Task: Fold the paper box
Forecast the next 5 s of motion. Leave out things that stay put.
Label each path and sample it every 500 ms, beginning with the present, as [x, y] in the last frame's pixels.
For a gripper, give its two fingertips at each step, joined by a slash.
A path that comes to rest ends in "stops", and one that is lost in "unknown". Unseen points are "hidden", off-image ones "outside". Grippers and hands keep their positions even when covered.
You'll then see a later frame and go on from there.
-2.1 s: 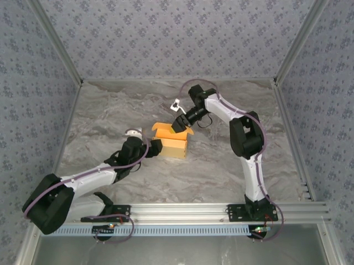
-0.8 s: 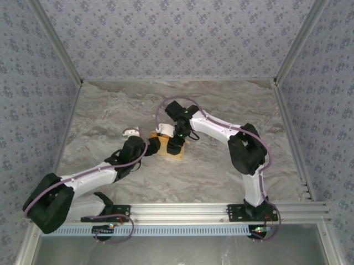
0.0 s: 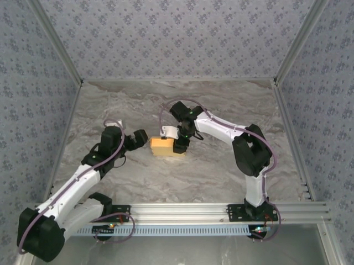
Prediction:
yellow paper box: [168, 146] [170, 144] [171, 145] [173, 141] [173, 141] [173, 141] [174, 141] stops
robot's left gripper: [126, 138]/[143, 132] [135, 141]/[150, 138] [142, 135]/[155, 138] [151, 130]/[158, 132] [149, 130]/[160, 134] [152, 131]/[158, 133] [156, 128]/[159, 129] stops
robot's right gripper: [175, 151]/[175, 142] [177, 148]/[177, 140] [177, 148]/[178, 140] [178, 146]/[179, 138] [179, 145]/[180, 137] [179, 146]/[180, 138] [181, 148]/[182, 139] [182, 148]/[184, 139] [182, 148]/[184, 139] [182, 148]/[185, 137] [181, 147]/[184, 135]

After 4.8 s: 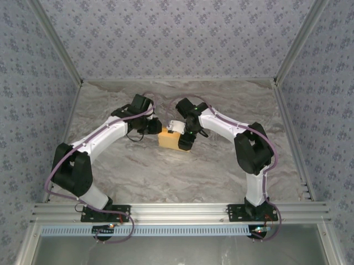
robot's right gripper: [182, 148]/[185, 136] [180, 145]/[183, 134] [178, 145]/[181, 133] [178, 145]/[180, 131] [179, 145]/[180, 131] [178, 143]/[179, 130] [179, 140]/[179, 131] [181, 144]/[182, 134] [181, 143]/[182, 133] [180, 138]/[182, 125] [195, 133]/[201, 124]

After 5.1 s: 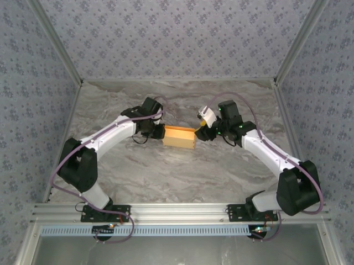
robot's right gripper: [195, 133]/[200, 126] [195, 135]/[201, 130] [194, 133]/[195, 132] [191, 132]/[193, 131] [191, 132]/[194, 132] [193, 133]/[196, 134] [194, 135]/[196, 136] [195, 136]/[196, 136] [193, 140]/[202, 142] [198, 137]/[213, 135] [187, 125]/[198, 124]

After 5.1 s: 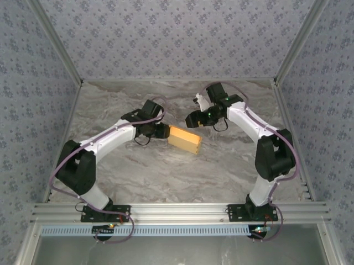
robot's left gripper: [159, 131]/[167, 131] [159, 139]/[166, 139] [166, 144]/[172, 143] [156, 135]/[163, 133] [156, 131]/[166, 131] [158, 128]/[168, 131] [161, 128]/[170, 132] [161, 128]/[171, 132] [162, 128]/[171, 129] [164, 133]/[173, 131] [165, 133]/[173, 129]
robot's right gripper: [187, 126]/[197, 124] [182, 131]/[192, 129] [180, 135]/[190, 131] [181, 136]/[191, 132] [181, 133]/[191, 126] [184, 140]/[193, 129] [186, 141]/[192, 133] [186, 139]/[191, 134] stops

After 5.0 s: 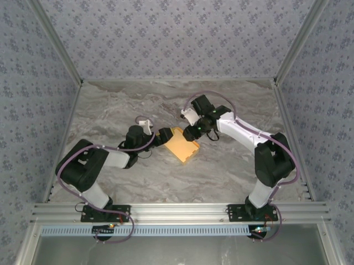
yellow paper box: [181, 145] [181, 145] [182, 145] [182, 143] [182, 135] [184, 135] [186, 138] [189, 140] [192, 139] stops
robot's left gripper: [166, 133]/[174, 129] [156, 135]/[168, 133] [155, 140]/[170, 139] [149, 135]/[163, 133] [145, 127]/[159, 125] [149, 130]/[162, 130] [156, 130]/[169, 134] [157, 137]/[170, 146] [156, 126]/[170, 133] [168, 128]/[181, 129] [169, 131]/[185, 136]
robot's right gripper: [186, 137]/[191, 133] [190, 138]/[196, 134] [191, 141]/[196, 137] [192, 139]/[193, 138] [190, 127]/[191, 125] [184, 130]/[184, 129] [182, 131]/[182, 129] [190, 127]/[191, 125] [201, 120]/[209, 108] [210, 125]/[218, 123] [209, 132]/[216, 128]

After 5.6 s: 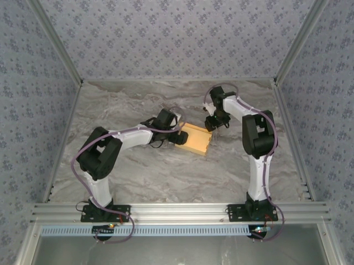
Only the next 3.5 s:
yellow paper box: [193, 139] [190, 141] [186, 142] [184, 142] [183, 141] [181, 135] [179, 130] [175, 130]
robot's left gripper: [169, 130]/[185, 136] [169, 132]/[185, 136] [163, 140]/[174, 140] [162, 141]/[172, 142] [162, 141]/[172, 142] [159, 140]/[171, 140] [139, 126]/[153, 122] [142, 135]/[155, 131]
robot's right gripper: [210, 130]/[218, 126] [212, 126]/[222, 131] [201, 141]/[208, 148] [201, 135]/[208, 142] [198, 135]/[204, 141] [199, 138]/[200, 138] [195, 120]/[196, 120] [191, 121]/[192, 120]

